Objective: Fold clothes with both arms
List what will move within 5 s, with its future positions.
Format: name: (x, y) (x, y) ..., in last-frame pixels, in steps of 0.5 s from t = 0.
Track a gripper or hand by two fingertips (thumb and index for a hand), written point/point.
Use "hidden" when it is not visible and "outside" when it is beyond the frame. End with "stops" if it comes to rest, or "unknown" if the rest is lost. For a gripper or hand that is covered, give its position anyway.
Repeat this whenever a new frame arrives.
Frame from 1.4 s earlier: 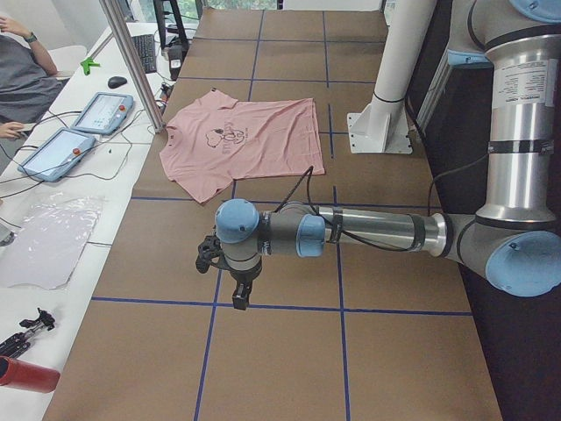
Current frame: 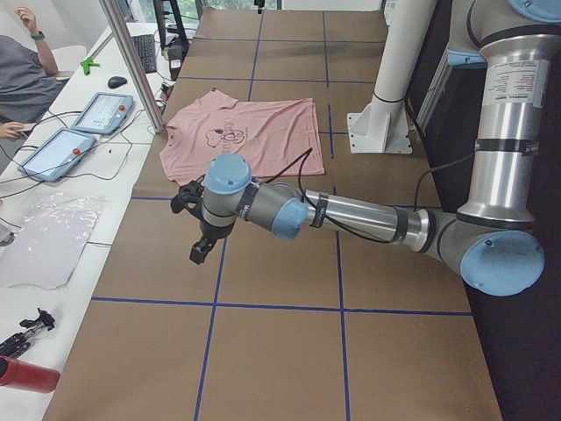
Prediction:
hand on the right: (18, 15)/(17, 10) (19, 16)/(18, 10) (20, 16)/(19, 11) (19, 18)/(18, 12) (14, 23)/(11, 18) (10, 33)/(6, 29) (7, 40)/(2, 39) (3, 38)/(0, 40) stops
robot's left gripper: (198, 257)/(219, 233) (161, 215)/(186, 195) (183, 188)/(199, 169) (190, 183)/(199, 167) stops
robot's right gripper: (258, 15)/(255, 7) (246, 15)/(244, 8) (234, 22)/(234, 16) (217, 43)/(219, 36) (209, 71)/(213, 64) (209, 86)/(212, 81) (211, 91)/(214, 85) (212, 92)/(215, 87) (213, 93)/(215, 89) (214, 91)/(214, 91) (209, 86)/(209, 86)

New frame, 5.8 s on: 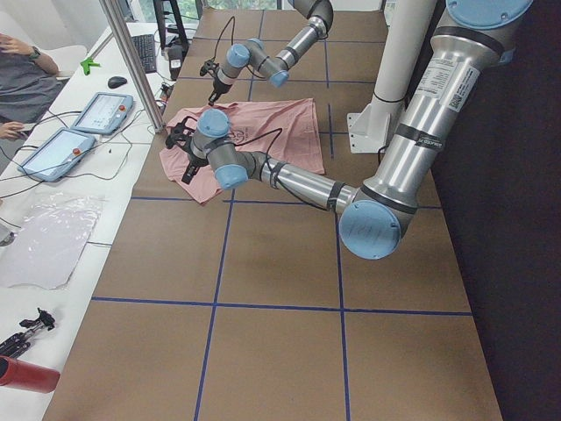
robot's left gripper: (187, 181)/(199, 162) (187, 183)/(199, 163) (190, 188)/(198, 171) (192, 196)/(196, 182) (193, 205)/(197, 191) (197, 206)/(200, 195) (200, 204)/(201, 199) (201, 194)/(202, 194) (203, 165)/(203, 165) (202, 152)/(202, 152) (210, 145)/(212, 137)
robot's right gripper: (211, 106)/(211, 105) (206, 106)/(211, 99) (207, 80)/(211, 70) (215, 64)/(215, 55) stops

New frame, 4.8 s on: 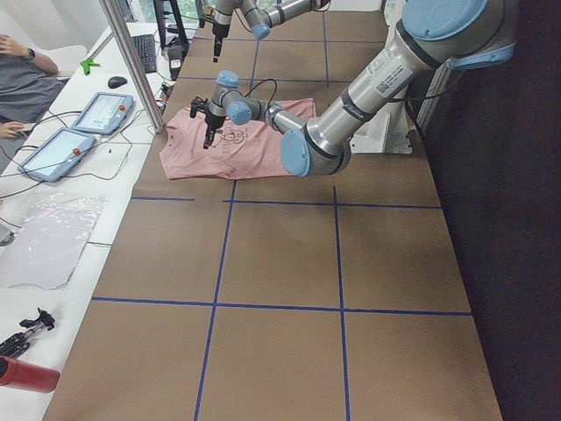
hand on the right: (3, 36)/(0, 39) (3, 36)/(0, 39) (8, 36)/(5, 38) (13, 37)/(10, 36) (19, 38)/(16, 34) (20, 38)/(17, 35) (20, 38)/(18, 35) (20, 38)/(18, 34) (20, 38)/(17, 34) (19, 37)/(17, 33) (24, 32)/(22, 27)
robot's left gripper: (206, 149)/(206, 146) (221, 142)/(226, 128) (252, 143)/(257, 126) (293, 154)/(294, 135) (318, 167)/(315, 157) (321, 172)/(318, 162) (321, 175)/(318, 165) (322, 171)/(322, 170) (323, 169)/(323, 168) (324, 165)/(324, 165) (324, 163)/(324, 162)
robot's right gripper: (215, 63)/(216, 54) (225, 70)/(228, 63) (270, 78)/(274, 71) (301, 89)/(305, 84) (305, 89)/(309, 84) (305, 88)/(309, 84) (305, 88)/(309, 84) (305, 88)/(309, 84) (307, 91)/(311, 87) (309, 100)/(313, 94) (310, 102)/(313, 96)

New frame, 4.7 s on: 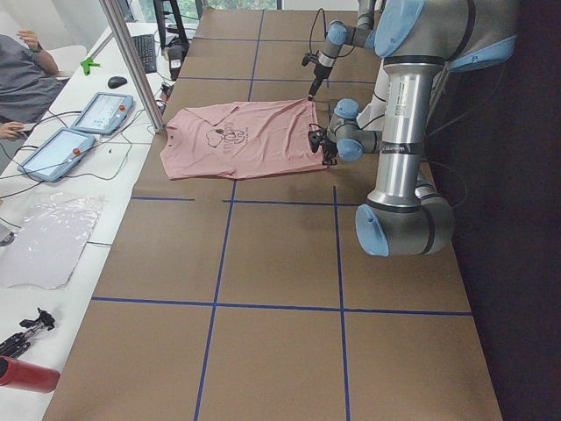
pink t-shirt: (242, 139) (242, 139) (242, 139) (242, 139) (257, 133) (272, 128) (270, 129) (264, 133) (257, 136) stops
hand on the right: (19, 37)/(17, 32) (27, 30)/(25, 24) (34, 22)/(33, 16) (41, 15)/(41, 8) (31, 18)/(31, 12) (21, 22)/(21, 17) (15, 24)/(14, 21) (10, 25)/(8, 25) (5, 27)/(1, 30) stops
robot's left gripper: (324, 164)/(324, 164) (324, 163)/(324, 162) (324, 162)/(324, 162) (324, 159)/(324, 158) (335, 129)/(335, 128) (334, 88)/(334, 88) (305, 106)/(305, 106) (266, 127)/(266, 126) (225, 154)/(225, 153) (200, 177)/(207, 164) (205, 174)/(214, 159)
robot's right gripper: (309, 100)/(313, 95) (310, 102)/(314, 97) (311, 102)/(312, 100) (311, 99)/(311, 99) (319, 67)/(319, 67) (328, 42)/(328, 42) (303, 57)/(303, 57) (268, 74)/(268, 74) (236, 90)/(237, 89) (217, 96)/(222, 88) (220, 89)/(225, 80)

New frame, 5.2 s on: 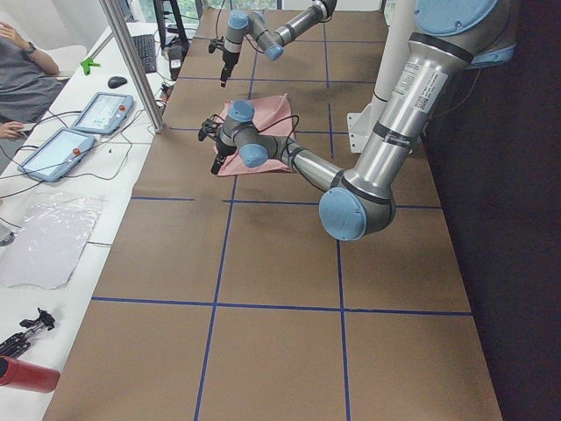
pink t-shirt: (256, 137) (256, 137) (256, 137) (256, 137) (256, 137) (256, 137) (255, 140) (246, 148) (236, 156) (223, 162) (223, 162)
robot's left gripper: (215, 173)/(224, 157) (252, 172)/(257, 153) (279, 168)/(280, 154) (286, 170)/(287, 159) (291, 171)/(291, 161) (293, 167)/(293, 165) (295, 169)/(295, 169) (261, 185)/(261, 185) (200, 188)/(200, 188) (170, 193)/(171, 192) (168, 192)/(180, 178)
robot's right gripper: (223, 87)/(228, 78) (231, 81)/(235, 73) (237, 78)/(241, 70) (238, 78)/(242, 70) (238, 78)/(242, 70) (238, 79)/(242, 70) (238, 80)/(243, 71) (240, 81)/(243, 73) (240, 82)/(244, 74) (240, 83)/(244, 74) (241, 89)/(248, 83)

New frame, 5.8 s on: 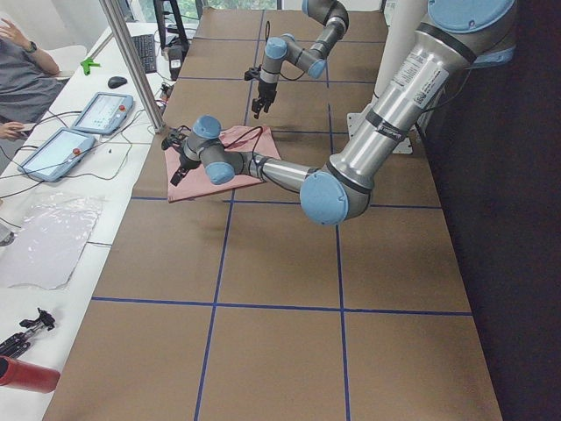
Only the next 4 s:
pink t-shirt: (223, 162) (223, 162) (223, 162) (223, 162) (223, 162) (223, 162) (237, 154) (251, 146) (260, 140)
robot's left gripper: (175, 184)/(188, 169) (179, 184)/(191, 169) (180, 185)/(192, 170) (181, 186)/(193, 170) (182, 186)/(194, 171) (182, 185)/(194, 170) (182, 182)/(194, 167) (192, 175)/(203, 159) (243, 163)/(249, 145)
robot's right gripper: (256, 119)/(265, 113) (261, 129)/(269, 124) (263, 133)/(271, 127) (264, 134)/(270, 129) (266, 133)/(268, 131) (267, 131)/(267, 131) (272, 119)/(272, 119) (297, 112)/(297, 112) (307, 112)/(307, 112)

